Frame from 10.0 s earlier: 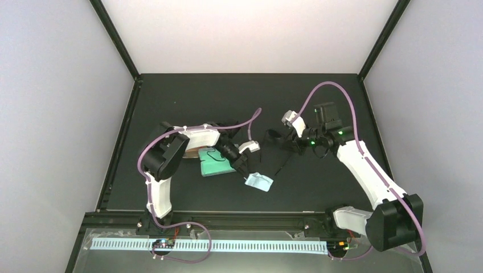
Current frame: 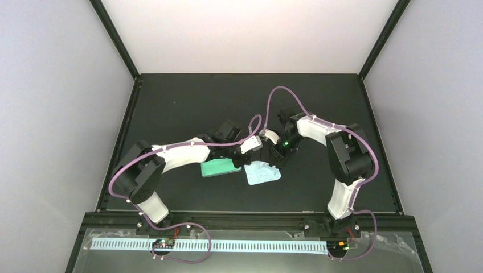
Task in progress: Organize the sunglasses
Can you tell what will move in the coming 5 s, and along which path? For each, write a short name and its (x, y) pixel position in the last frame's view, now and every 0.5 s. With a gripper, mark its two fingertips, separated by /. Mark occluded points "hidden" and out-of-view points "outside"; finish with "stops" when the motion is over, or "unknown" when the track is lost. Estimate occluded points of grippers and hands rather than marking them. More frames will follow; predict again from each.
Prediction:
left gripper: (251, 161)/(247, 165) (253, 162)/(247, 167) (254, 163)/(247, 168) (255, 163)/(248, 169) stops

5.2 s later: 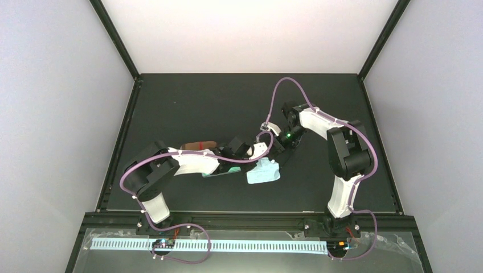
light blue cleaning cloth: (263, 171) (264, 169) (265, 163) (266, 158) (267, 159) (267, 159) (268, 159) (269, 159) (269, 158) (269, 156) (267, 154)
left gripper: (258, 162)/(248, 170) (257, 159)/(248, 167) (257, 153)/(251, 160) (258, 151)/(253, 157) (259, 153)/(255, 160) (260, 155)/(256, 163) (262, 156)/(258, 165) (264, 156)/(260, 165) (264, 155)/(260, 164) (264, 153)/(260, 162) (263, 149)/(259, 155)

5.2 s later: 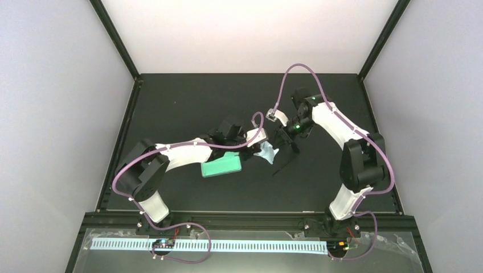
light blue cleaning cloth: (266, 152) (267, 161) (268, 167) (271, 167) (272, 167) (272, 167) (271, 165) (270, 164) (268, 158) (263, 163) (262, 169)
left gripper: (262, 147)/(258, 152) (263, 156)/(259, 163) (264, 163)/(259, 173) (265, 165)/(261, 176) (266, 166)/(262, 176) (265, 165)/(261, 175) (264, 162)/(260, 171) (262, 159)/(258, 166) (261, 151)/(257, 157) (253, 154)/(249, 159) (252, 160)/(248, 165)
right gripper: (279, 138)/(284, 143) (276, 145)/(281, 149) (274, 151)/(279, 154) (276, 149)/(281, 153) (277, 149)/(281, 152) (277, 149)/(281, 152) (278, 148)/(282, 152) (279, 147)/(283, 151) (280, 140)/(284, 145) (277, 147)/(282, 151) (276, 151)/(280, 155)

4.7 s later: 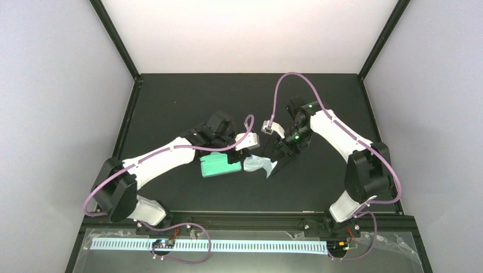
light blue cleaning cloth: (260, 164) (264, 172) (266, 174) stops
left gripper: (250, 155)/(246, 160) (253, 163)/(250, 168) (259, 169)/(255, 176) (266, 169)/(262, 177) (271, 169)/(267, 177) (269, 167)/(265, 174) (267, 164)/(262, 171) (264, 168)/(260, 175) (265, 166)/(259, 172) (267, 165)/(262, 171) (268, 164)/(264, 171)

